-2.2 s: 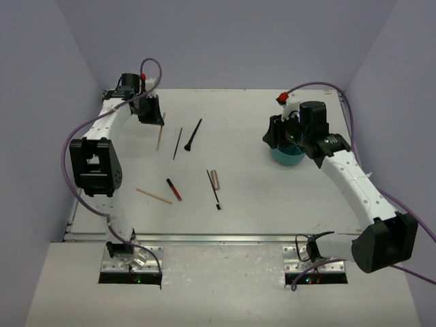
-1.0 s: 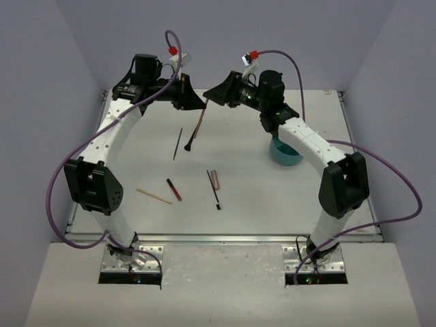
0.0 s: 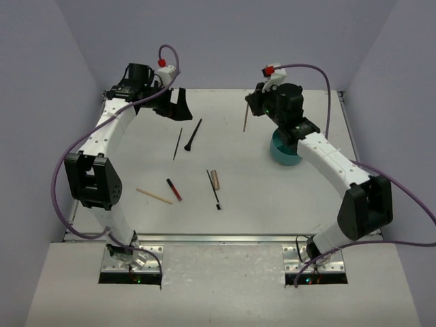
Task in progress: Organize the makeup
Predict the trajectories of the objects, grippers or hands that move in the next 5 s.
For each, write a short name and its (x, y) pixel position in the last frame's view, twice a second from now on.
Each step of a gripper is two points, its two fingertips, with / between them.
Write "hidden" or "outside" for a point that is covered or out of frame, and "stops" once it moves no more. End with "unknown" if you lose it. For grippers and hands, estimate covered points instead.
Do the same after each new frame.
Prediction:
gold makeup pencil: (247, 113) (279, 119) (279, 130) (279, 131) (279, 131) (279, 131) (279, 131) hidden (279, 131) stops
gold makeup pencil: (154, 196) (154, 196) (154, 196) (154, 196) (154, 194) (155, 195) (176, 152) (201, 125) (205, 121) (250, 109) (279, 126)
red lip gloss with black cap: (174, 189) (174, 189) (174, 189) (174, 189) (177, 188) (191, 176) (202, 168) (203, 167) (201, 168) (199, 169) (196, 171)
robot's left gripper: (176, 110)/(191, 118) (151, 145)/(162, 163) (159, 167)/(159, 187) (154, 182)/(150, 198) (153, 194)/(152, 197) (151, 197)/(151, 197) (177, 151)/(177, 151) (200, 131)/(200, 131) (201, 130)/(201, 131) (192, 125)/(203, 137) (178, 137)/(194, 147)
robot's right gripper: (248, 96)/(248, 96) (279, 101)/(279, 101) (274, 117)/(280, 117) (270, 116)/(282, 114) (272, 116)/(283, 114) (272, 121)/(283, 120) (249, 123)/(262, 117) (202, 125)/(211, 116) (200, 115)/(200, 115) (248, 95)/(248, 95) (282, 106)/(282, 106)

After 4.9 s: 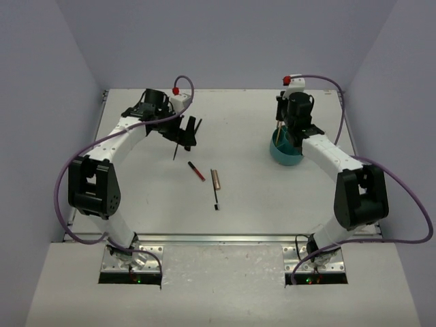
red lip gloss with black cap: (196, 171) (192, 174) (186, 178) (180, 184) hidden (187, 168) (195, 132) (204, 99) (207, 104) (221, 110) (259, 117)
robot's left gripper: (180, 135)/(195, 144) (169, 155)/(186, 164) (168, 160)/(182, 173) (184, 164)/(174, 184) (178, 189)/(177, 190) (192, 160)/(191, 161) (199, 106)/(199, 106) (205, 98)/(206, 99) (209, 102)/(209, 102) (208, 109)/(213, 116) (202, 110)/(211, 120)
robot's right gripper: (281, 103)/(281, 103) (276, 121)/(284, 120) (252, 122)/(267, 118) (239, 148)/(252, 143) (245, 159)/(258, 155) (243, 156)/(256, 149) (222, 116)/(234, 106) (206, 115)/(215, 109) (203, 117)/(204, 116) (213, 126)/(214, 125) (269, 126)/(270, 125)

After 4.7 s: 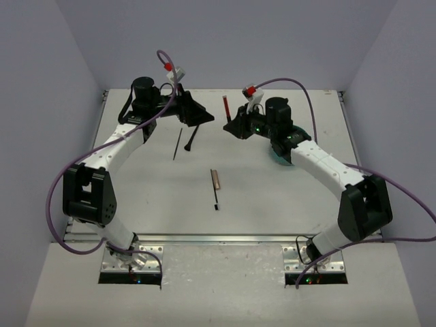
red lip gloss with black cap: (228, 112) (275, 119) (266, 129) (253, 137) (233, 140) (233, 140) (233, 139) (233, 138) (225, 114) (223, 108) hidden
robot's left gripper: (206, 109)/(213, 119) (201, 111)/(210, 121) (203, 109)/(211, 125) (227, 127)/(224, 150) (227, 131)/(224, 151) (227, 135)/(225, 146) (226, 139)/(226, 143) (226, 137)/(226, 139) (221, 112)/(222, 113) (220, 109)/(221, 111) (220, 114)/(221, 115)
robot's right gripper: (226, 126)/(227, 125) (282, 130)/(283, 129) (296, 136)/(297, 135) (253, 140)/(253, 139) (238, 142)/(238, 140) (237, 142)/(237, 141) (237, 143)/(237, 141) (237, 145)/(238, 135) (252, 109)/(269, 111) (231, 100)/(235, 118) (221, 104)/(222, 111)

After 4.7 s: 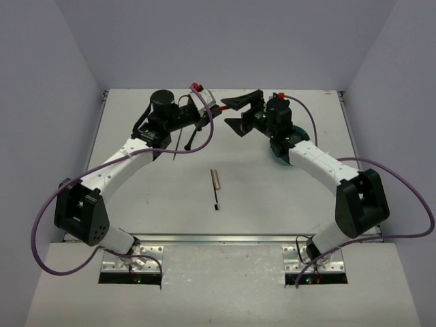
robot's left gripper: (220, 109)/(221, 111) (219, 114)/(220, 116) (212, 109)/(222, 133) (204, 117)/(215, 139) (201, 117)/(213, 139) (198, 116)/(211, 138) (194, 115)/(208, 136) (153, 112)/(175, 122) (149, 129)/(171, 137) stops
robot's right gripper: (224, 100)/(226, 118) (222, 106)/(222, 107) (242, 109)/(244, 109) (275, 128)/(276, 127) (279, 132)/(280, 131) (278, 137)/(281, 135) (276, 132)/(287, 126) (226, 144)/(237, 139) (213, 166)/(220, 163) (213, 178)/(220, 174) (220, 176)/(223, 175)

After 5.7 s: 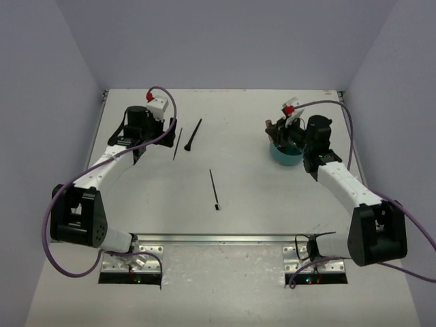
rose-gold lipstick tube: (271, 129) (291, 140) (291, 142) (290, 143) (291, 144) (292, 144) hidden hidden (302, 151) stops
robot's left gripper: (153, 128)/(174, 136) (154, 129)/(175, 137) (154, 128)/(175, 136) (154, 130)/(174, 139) (154, 127)/(174, 136) (153, 126)/(174, 135) (153, 124)/(173, 134) (152, 123)/(173, 133) (160, 115)/(176, 122) (170, 140)/(181, 144) (186, 131)/(197, 139)
robot's right gripper: (266, 129)/(268, 128) (287, 137)/(290, 135) (287, 141)/(290, 139) (286, 142)/(289, 140) (288, 141)/(290, 139) (288, 142)/(290, 140) (289, 141)/(294, 137) (291, 131)/(303, 125) (304, 110)/(315, 110) (284, 129)/(295, 128) (272, 143)/(282, 140)

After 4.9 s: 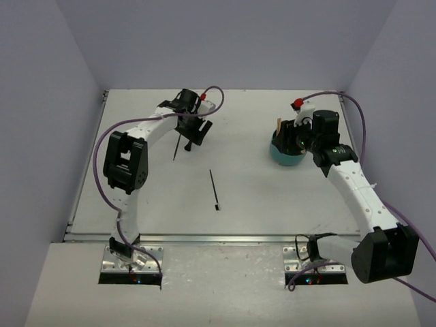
black powder brush: (193, 135) (193, 135) (197, 136) (211, 121) (224, 121) (230, 131) (230, 130) (231, 133) (232, 139) (231, 140) (230, 142)
robot's left gripper: (188, 134)/(199, 143) (187, 141)/(195, 146) (192, 143)/(193, 143) (204, 127)/(205, 127) (217, 129)/(218, 129) (221, 138)/(221, 138) (221, 138)/(221, 139) (223, 140)/(223, 140) (221, 148)/(221, 148) (221, 147)/(221, 148) (218, 149)/(218, 150)
robot's right gripper: (273, 141)/(283, 138) (270, 147)/(280, 144) (268, 150)/(278, 146) (263, 149)/(269, 133) (231, 144)/(229, 133) (222, 140)/(218, 131) (220, 139)/(218, 134) (223, 141)/(221, 134) (237, 130)/(235, 122) (235, 136)/(233, 128) (234, 139)/(233, 129)

